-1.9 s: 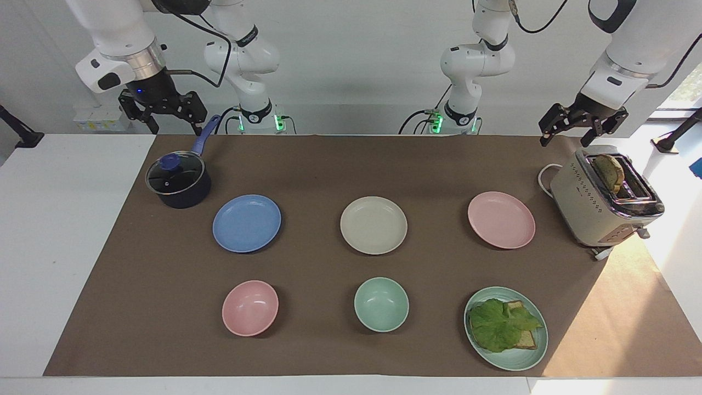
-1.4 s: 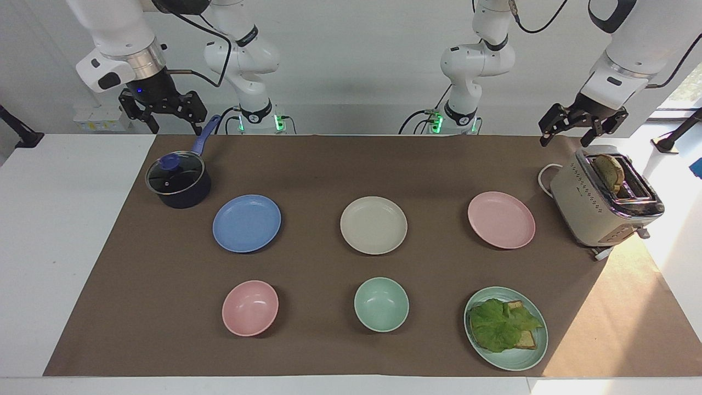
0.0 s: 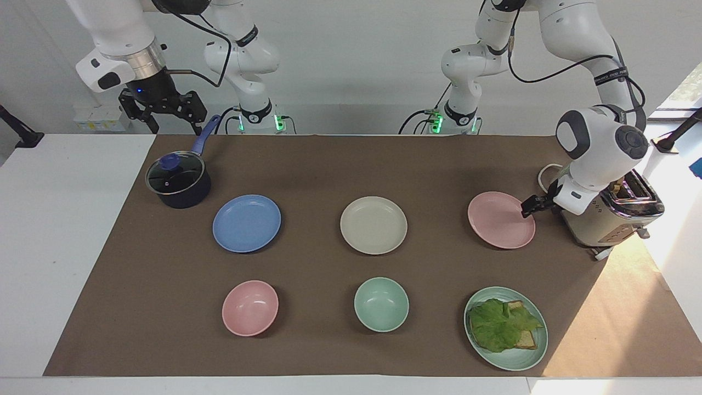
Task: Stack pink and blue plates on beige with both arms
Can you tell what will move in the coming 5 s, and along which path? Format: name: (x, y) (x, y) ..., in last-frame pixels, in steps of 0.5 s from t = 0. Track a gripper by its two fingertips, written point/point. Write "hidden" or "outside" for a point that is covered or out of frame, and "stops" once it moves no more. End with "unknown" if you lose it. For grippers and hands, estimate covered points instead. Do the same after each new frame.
pink plate: (501, 219) (501, 219) (496, 216) (491, 213) (491, 207) (460, 206) (409, 212) (378, 221) stops
robot's left gripper: (525, 215)/(552, 212) (512, 213)/(537, 209) (514, 212)/(527, 211) (519, 207)/(521, 207) (522, 198)/(523, 198) (501, 192)/(503, 192) (437, 197)/(438, 196) (405, 210)/(412, 208) (408, 215)/(434, 208) (462, 222)/(492, 214) (494, 195)/(528, 191)
robot's right gripper: (157, 130)/(197, 132) (157, 130)/(197, 132) (157, 130)/(197, 132) (157, 130)/(197, 132) (157, 131)/(197, 132) (157, 131)/(197, 133) (157, 131)/(197, 133) (157, 131)/(197, 133) (157, 131)/(197, 133) (157, 131)/(197, 133) (157, 152)/(196, 153)

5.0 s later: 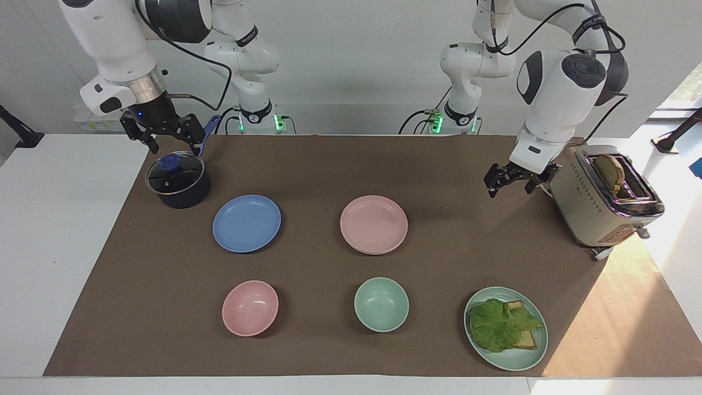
blue plate: (247, 223) (247, 223) (247, 223) (247, 223) (250, 225) (264, 220) (317, 214) (364, 217) (374, 218) stops
robot's left gripper: (493, 195)/(527, 192) (505, 193)/(539, 189) (538, 183)/(574, 179) (551, 172)/(588, 170) (546, 177)/(583, 176) (544, 178)/(581, 175) stops
robot's right gripper: (157, 150)/(196, 152) (165, 191)/(199, 192) (181, 217)/(211, 217) (198, 221)/(222, 221) (216, 226)/(223, 225) (224, 218)/(225, 218) (289, 211)/(291, 211) (330, 214)/(331, 214) (341, 215)/(342, 215) (339, 220)/(341, 220) (323, 219)/(346, 218)

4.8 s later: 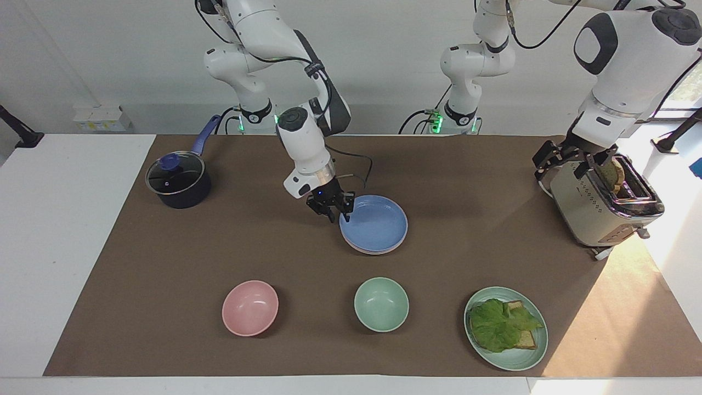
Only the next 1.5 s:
robot's right gripper: (334, 221)/(347, 220) (281, 207)/(313, 207) (208, 167)/(243, 170) (159, 139)/(197, 143)

